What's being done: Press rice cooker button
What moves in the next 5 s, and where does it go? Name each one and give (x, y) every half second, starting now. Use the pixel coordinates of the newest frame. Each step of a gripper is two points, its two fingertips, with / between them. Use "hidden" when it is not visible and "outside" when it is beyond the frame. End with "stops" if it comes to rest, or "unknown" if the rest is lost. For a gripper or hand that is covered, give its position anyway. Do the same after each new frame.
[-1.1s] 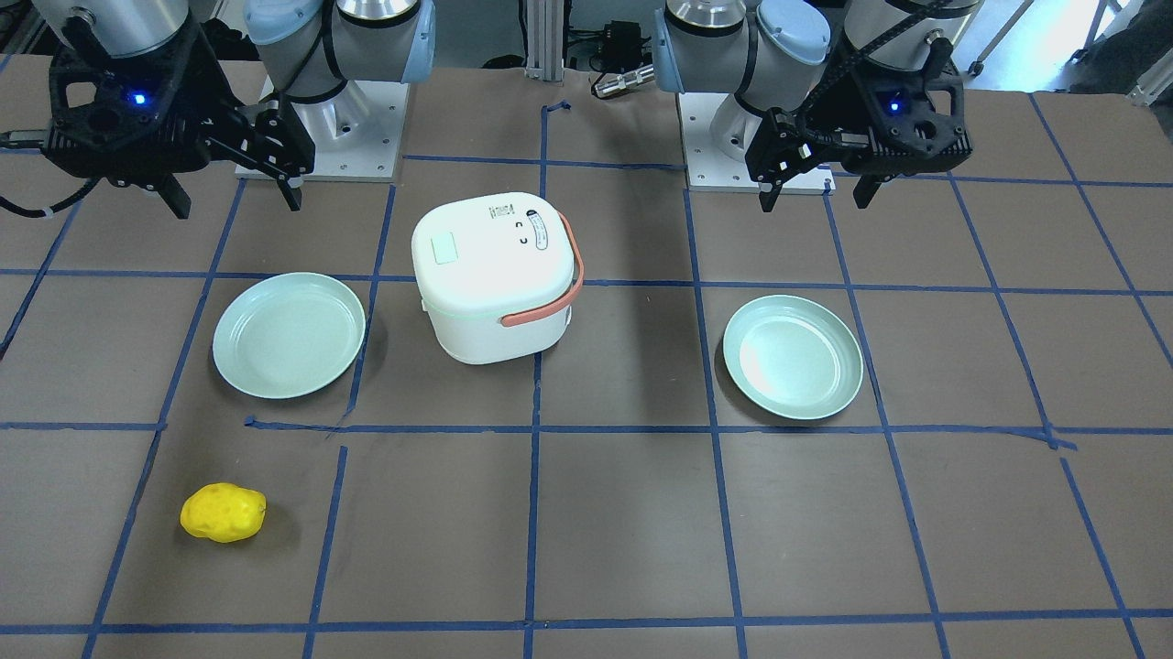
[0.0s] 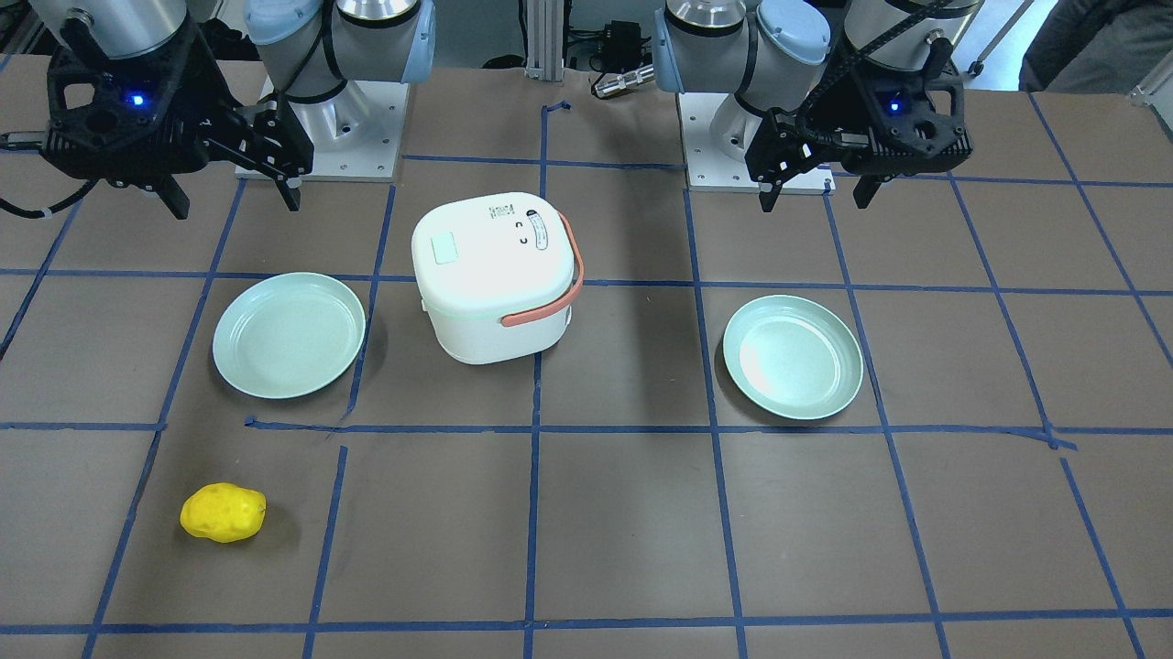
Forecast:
white rice cooker lid: (491, 249) (491, 249) (491, 249) (491, 249) (491, 249) (491, 249) (491, 249) (491, 249) (491, 249) (521, 221) (551, 193)
robot's right gripper: (292, 204)/(188, 210) (294, 202)/(192, 208) (298, 204)/(201, 210) (295, 206)/(276, 208) (365, 201)/(365, 201) (404, 215)/(404, 215) (433, 230)/(433, 230) (441, 238)/(441, 238) (446, 239)/(446, 239) (438, 221)/(437, 221) (415, 195)/(361, 204)

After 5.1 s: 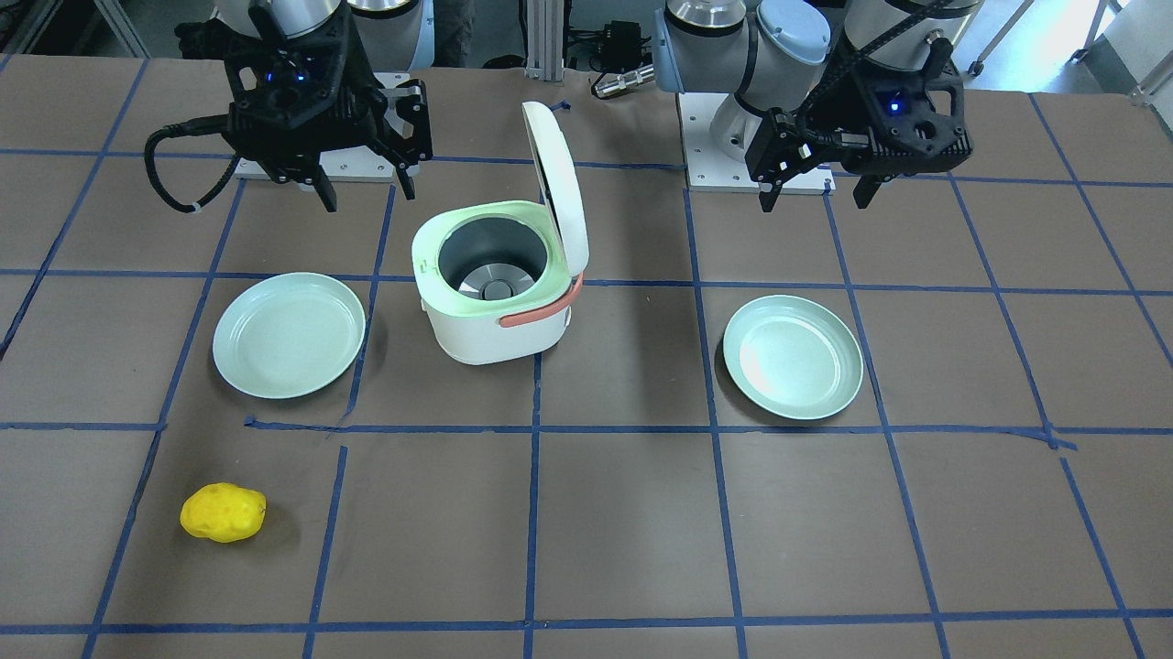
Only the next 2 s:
robot's right gripper: (406, 194)/(337, 204) (340, 207)/(238, 212) (292, 218)/(188, 216) stops

